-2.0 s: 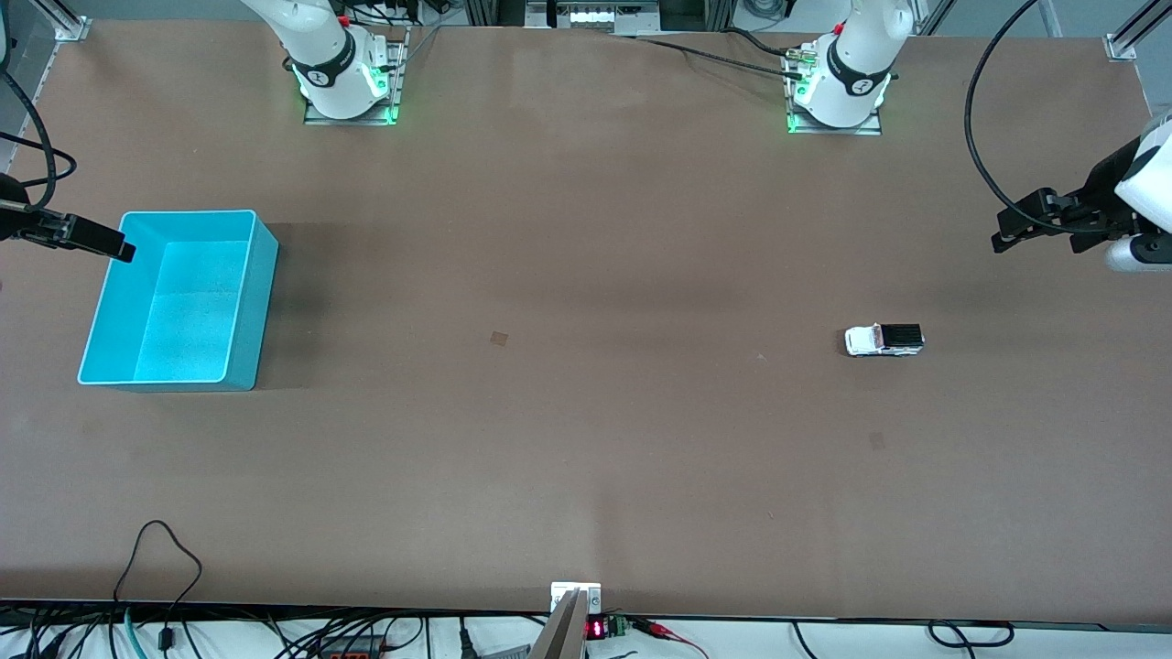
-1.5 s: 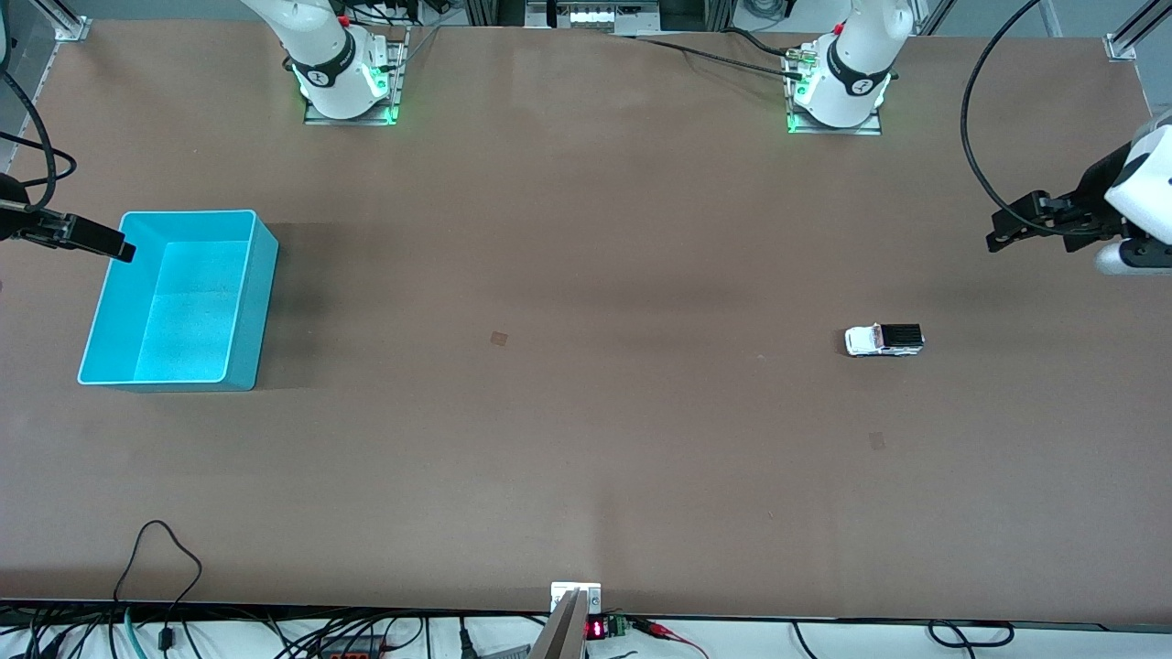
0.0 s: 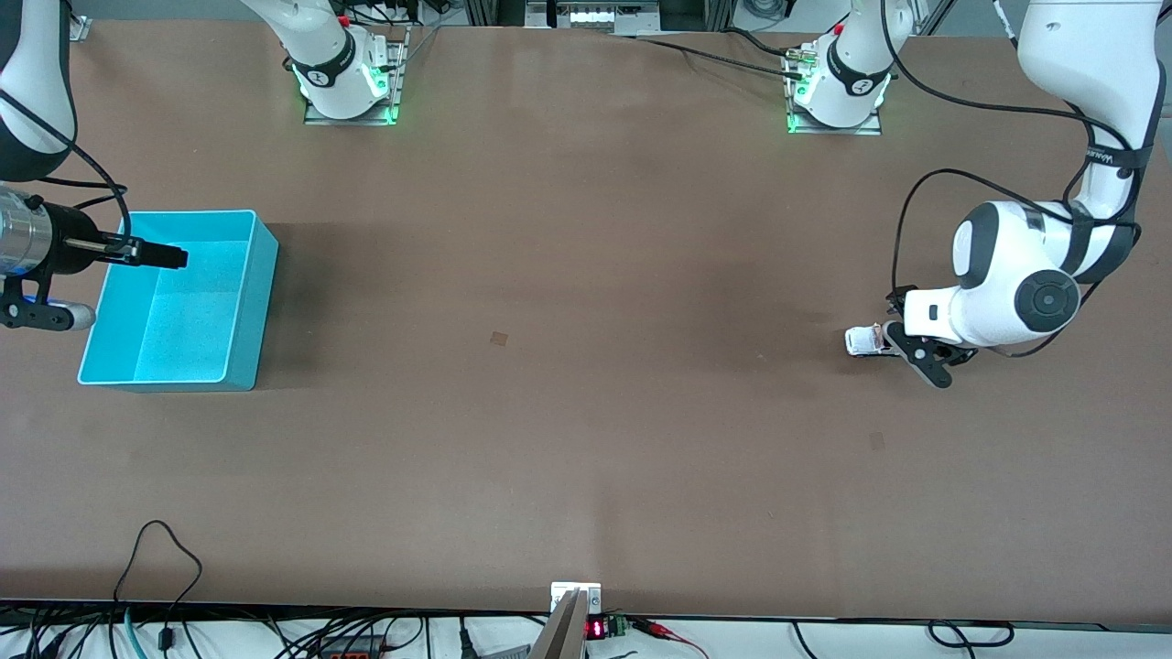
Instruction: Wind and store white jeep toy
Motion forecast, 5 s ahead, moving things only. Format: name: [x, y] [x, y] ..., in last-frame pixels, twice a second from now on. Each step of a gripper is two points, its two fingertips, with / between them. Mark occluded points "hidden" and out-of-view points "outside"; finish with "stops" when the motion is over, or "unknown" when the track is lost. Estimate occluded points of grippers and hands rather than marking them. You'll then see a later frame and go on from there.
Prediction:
robot's left gripper: [893, 310]/[928, 347] [895, 319]/[917, 363] [893, 313]/[909, 358] [893, 313]/[907, 358] [889, 316]/[898, 360] stops

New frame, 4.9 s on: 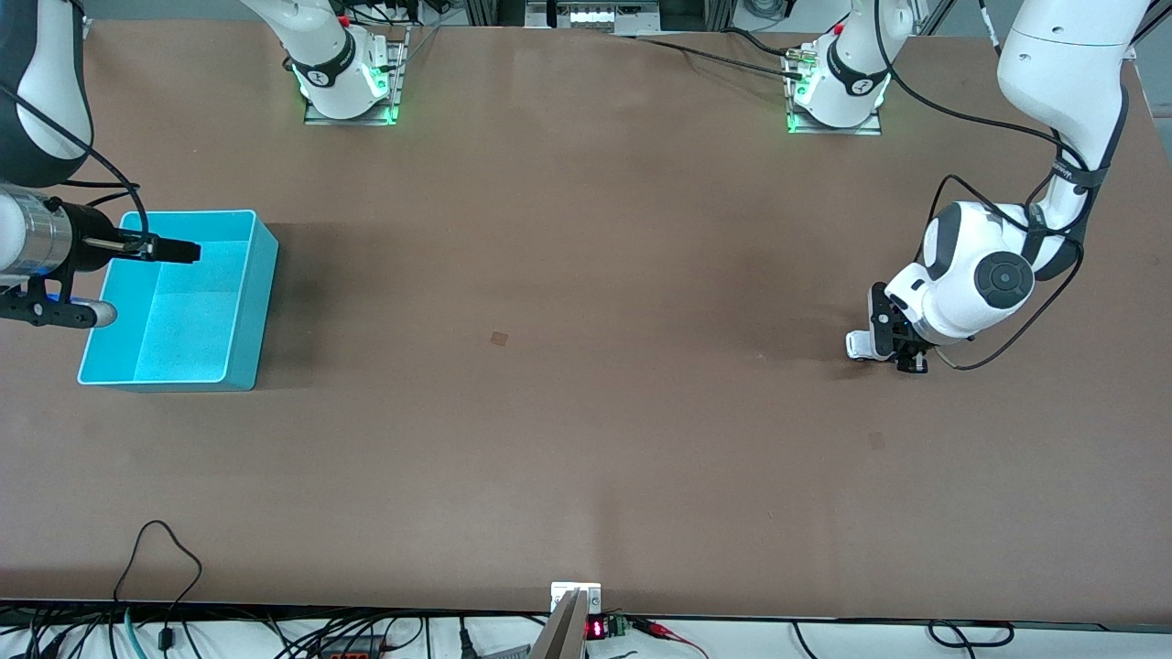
white toy jeep: [885, 344] [894, 344] [906, 344] [921, 344] [945, 342] [967, 342] [983, 342] [958, 342] [933, 341] [866, 339] [767, 337]
robot's left gripper: [891, 332]/[893, 357] [897, 332]/[900, 357] [910, 331]/[914, 356] [927, 330]/[930, 355] [948, 330]/[952, 355] [972, 329]/[976, 354] [988, 330]/[992, 355] [982, 325]/[984, 358] [1007, 317]/[1008, 366] [1014, 321]/[1014, 373] [945, 327]/[949, 381]

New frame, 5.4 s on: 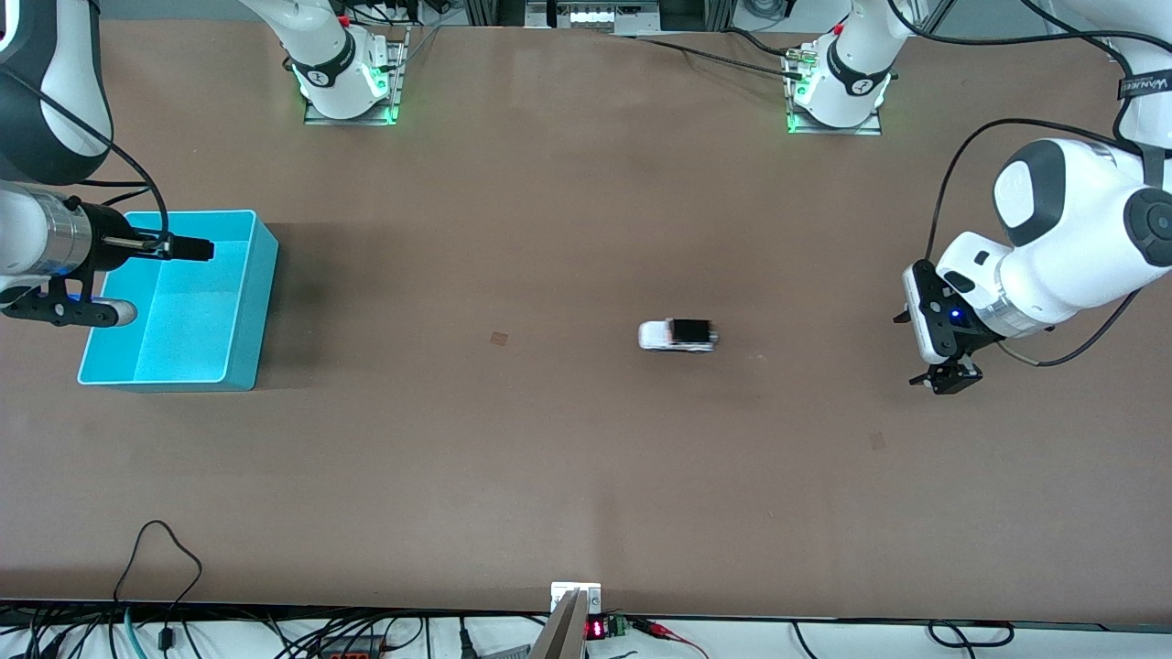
white toy jeep: [678, 335] [564, 331] [458, 328] [383, 325] [348, 324] stops
robot's left gripper: [900, 323]/[916, 379] [896, 331]/[939, 379] [914, 339]/[973, 366] [938, 318]/[1000, 328] [973, 310]/[1039, 316] [982, 295]/[1051, 297] [980, 289]/[1048, 291] stops
robot's right gripper: [148, 244]/[210, 251] [148, 244]/[210, 251] [147, 244]/[210, 251] [146, 243]/[209, 250] [143, 242]/[205, 251] [161, 258]/[219, 268] [221, 243]/[266, 270] [293, 263]/[310, 309] [322, 284]/[326, 332] [339, 293]/[340, 339] [352, 295]/[353, 340]

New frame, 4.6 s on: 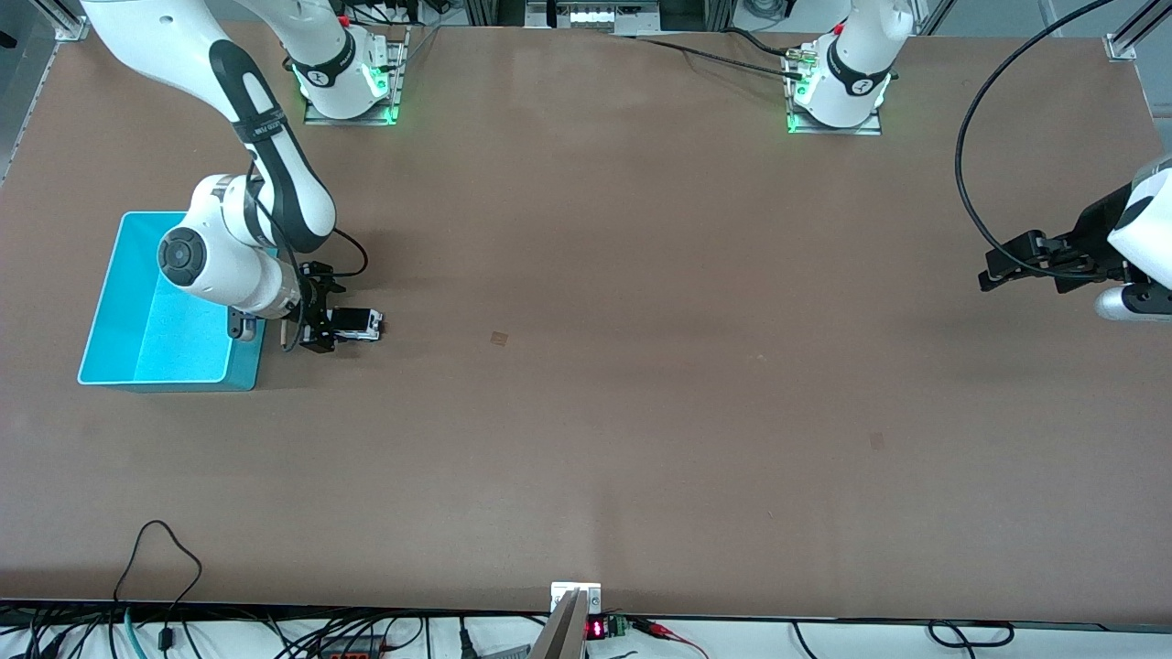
white toy jeep: [348, 324] [348, 321] [340, 316] [286, 297] [185, 262] [182, 280] [192, 291] [203, 300] [206, 310] stops
robot's right gripper: [341, 294]/[341, 339] [353, 295]/[354, 339] [354, 305]/[359, 329] [284, 280]/[297, 302] [177, 248]/[201, 258] [165, 269]/[193, 272] [184, 282]/[211, 283] [201, 301]/[227, 301] [198, 303]/[224, 303] [170, 305]/[218, 306] [111, 284]/[168, 286]

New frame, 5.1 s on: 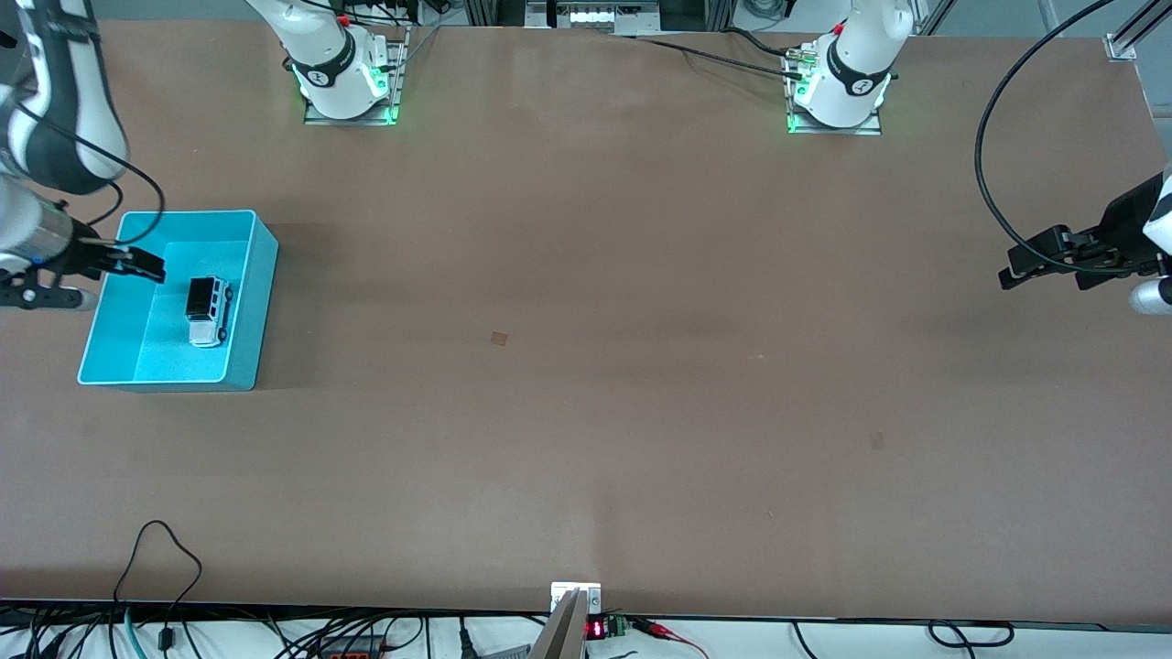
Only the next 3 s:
robot's right gripper: [104, 277]/[162, 280] [66, 244]/[132, 247] [27, 220]/[97, 222] [59, 230]/[131, 227] stops

